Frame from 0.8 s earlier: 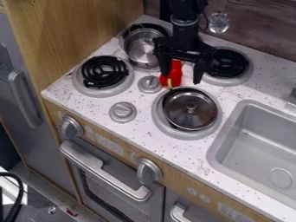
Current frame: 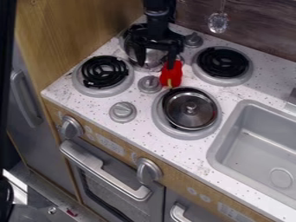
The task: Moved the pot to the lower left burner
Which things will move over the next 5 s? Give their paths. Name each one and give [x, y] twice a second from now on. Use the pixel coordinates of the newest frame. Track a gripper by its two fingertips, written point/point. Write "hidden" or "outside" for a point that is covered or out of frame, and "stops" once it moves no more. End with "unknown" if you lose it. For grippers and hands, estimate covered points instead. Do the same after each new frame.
small steel pot: [145, 47] [145, 47] [145, 47] [145, 49] [149, 54] [147, 55] [133, 58] [116, 60] [110, 61] [108, 64] [108, 64]
black robot gripper: [142, 65]/[170, 69] [122, 53]/[149, 55] [111, 50]/[138, 50] [115, 62]/[138, 63] [124, 63]/[134, 63] [126, 57]/[130, 56] [111, 54]/[116, 53] [92, 59]/[97, 58] [80, 59]/[90, 58] [70, 54]/[92, 55] [75, 44]/[104, 46]

